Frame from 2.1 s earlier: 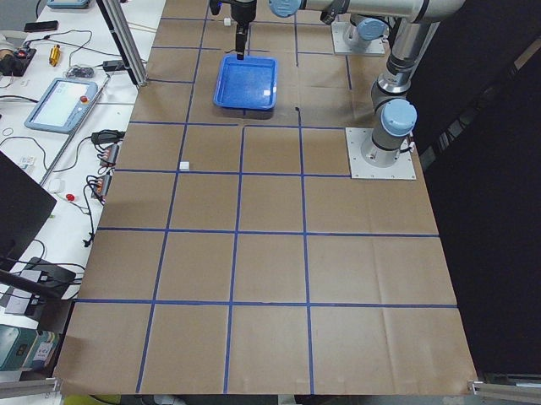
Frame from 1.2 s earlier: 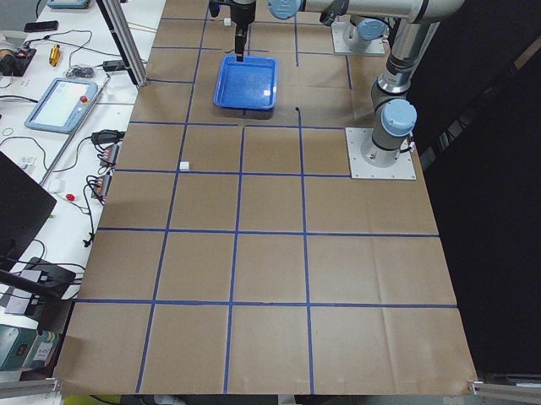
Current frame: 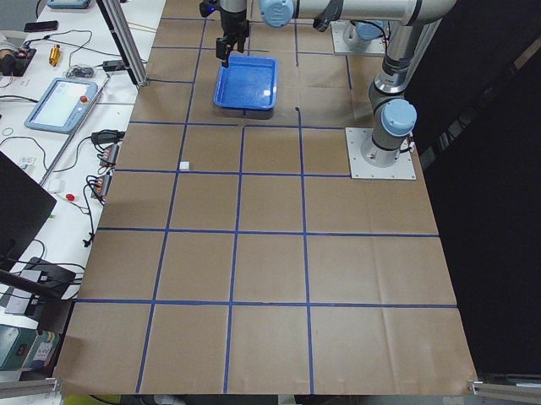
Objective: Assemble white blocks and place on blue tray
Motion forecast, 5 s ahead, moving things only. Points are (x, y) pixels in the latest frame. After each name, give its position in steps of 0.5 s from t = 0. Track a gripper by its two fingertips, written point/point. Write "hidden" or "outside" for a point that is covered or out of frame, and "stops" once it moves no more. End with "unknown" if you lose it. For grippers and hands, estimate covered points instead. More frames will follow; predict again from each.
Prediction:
white block: (184, 166) (184, 166) (184, 166) (184, 166) (184, 166) (184, 166) (184, 166) (183, 166) (183, 165) (182, 156) (196, 121)
robot's left gripper: (225, 68)/(240, 54) (206, 98)/(228, 89) (186, 132)/(210, 130) (181, 156)/(204, 157) (177, 164)/(199, 165) (175, 168)/(196, 169) (178, 170)/(195, 170) (180, 170)/(193, 170) (181, 168)/(189, 168) (181, 151)/(190, 152) (191, 121)/(199, 122)
robot's right gripper: outside outside outside outside outside outside (238, 5)/(222, 3) (239, 17)/(223, 16) (241, 21)/(225, 20) (241, 23)/(226, 22) (237, 24)/(229, 24)

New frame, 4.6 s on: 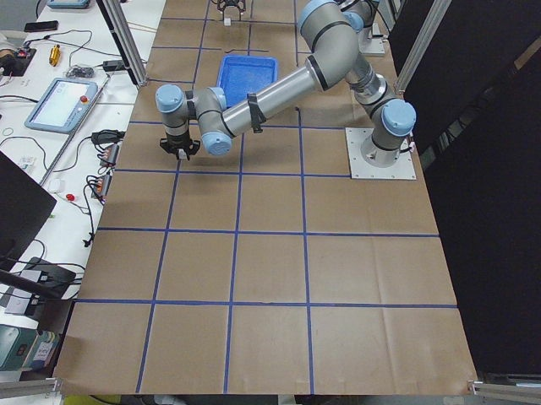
white block: (182, 154) (200, 110) (219, 89) (235, 84) (242, 84) (247, 84) stops
white block: (227, 22) (230, 21) hidden hidden hidden (234, 14) hidden hidden hidden (245, 60) (245, 64)
robot's left gripper: (183, 144)/(192, 145) (195, 113)/(203, 114) (224, 91)/(232, 91) (241, 87)/(249, 87) (245, 87)/(252, 86) (245, 87)/(253, 86) (238, 73)/(256, 73) (240, 62)/(260, 59) (241, 54)/(259, 45) (245, 51)/(254, 38) (248, 53)/(253, 38)
robot's right gripper: (240, 23)/(227, 22) (237, 24)/(230, 24) (235, 22)/(229, 22) (230, 14)/(224, 13) (232, 11)/(225, 10) (243, 20)/(236, 19) (247, 28)/(240, 28) (246, 39)/(239, 38) (247, 54)/(240, 53) (250, 61)/(243, 60) (250, 67)/(243, 67)

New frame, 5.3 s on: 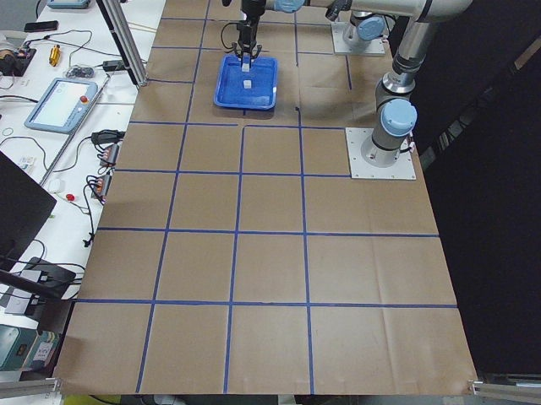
white block: (245, 68) (246, 73) (247, 76) stops
robot's left gripper: (247, 53)/(253, 38) (247, 52)/(253, 37) (247, 52)/(252, 37) (246, 53)/(251, 38) (245, 53)/(251, 38) (242, 55)/(248, 39) (238, 58)/(243, 42) (241, 57)/(245, 42) stops
robot's right gripper: (251, 70)/(243, 69) (251, 75)/(244, 74) (252, 79)/(245, 78) (253, 80)/(246, 79) (253, 80)/(246, 79) (253, 80)/(246, 80) (253, 81)/(246, 81) (253, 81)/(246, 81) (257, 80)/(243, 79) (258, 78)/(240, 77) (251, 72)/(233, 70)

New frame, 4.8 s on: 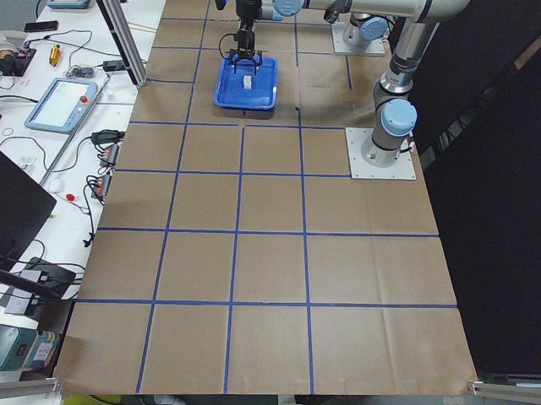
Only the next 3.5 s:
robot's right gripper: (254, 75)/(235, 74) (250, 67)/(232, 64) (251, 53)/(234, 49) (250, 35)/(237, 28) (246, 21)/(240, 11) (249, 4)/outside outside outside

